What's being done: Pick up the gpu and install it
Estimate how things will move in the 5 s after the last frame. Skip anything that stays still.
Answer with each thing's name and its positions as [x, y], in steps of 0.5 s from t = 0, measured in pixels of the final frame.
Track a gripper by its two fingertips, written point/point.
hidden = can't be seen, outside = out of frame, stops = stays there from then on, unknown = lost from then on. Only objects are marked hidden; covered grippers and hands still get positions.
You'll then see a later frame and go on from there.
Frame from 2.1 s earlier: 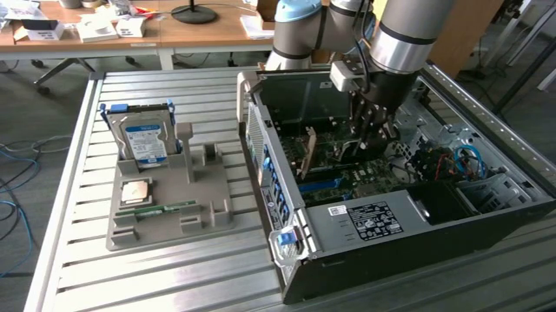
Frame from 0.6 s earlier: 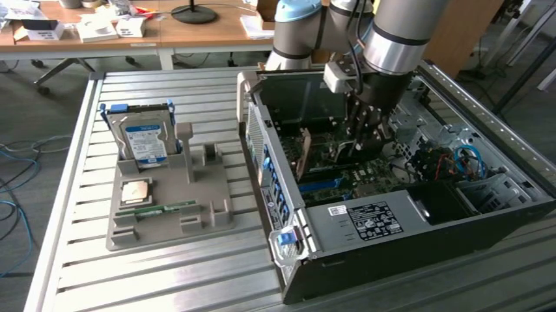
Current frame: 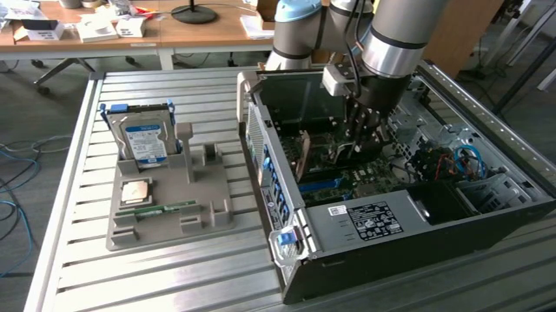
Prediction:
graphics card with metal bracket: [334, 156] [334, 157] [332, 157] [330, 158] [329, 158] [329, 159] [327, 160] [326, 161] stops
gripper: [349, 148]/[353, 155] [349, 149]/[353, 156] [348, 149]/[352, 156] [346, 150]/[349, 156] [345, 150]/[349, 156] [344, 152]/[348, 158] [344, 152]/[347, 159] [341, 153]/[344, 159] stops

